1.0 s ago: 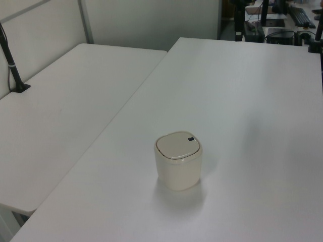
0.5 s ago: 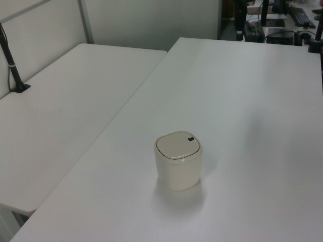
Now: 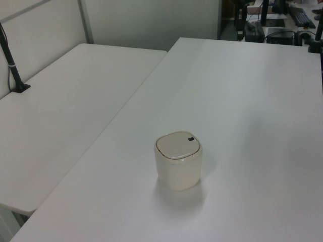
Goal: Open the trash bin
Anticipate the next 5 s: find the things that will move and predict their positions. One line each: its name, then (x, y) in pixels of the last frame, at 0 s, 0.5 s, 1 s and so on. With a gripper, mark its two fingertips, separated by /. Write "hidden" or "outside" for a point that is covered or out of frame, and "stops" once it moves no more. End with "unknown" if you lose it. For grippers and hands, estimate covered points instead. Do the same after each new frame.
cream trash bin lid: (178, 145) (178, 145) (178, 145) (178, 145) (178, 145) (178, 146) (176, 144) (171, 137) (166, 136) stops
gripper: (240, 37)/(240, 40) (222, 52)/(222, 52) (189, 99)/(189, 99) (187, 124)/(187, 124) (188, 136)/(188, 136) (189, 141)/(189, 141) (188, 141)/(189, 141) (187, 107)/(187, 107) (214, 64)/(214, 64) (233, 54)/(233, 55) (238, 40)/(235, 49)

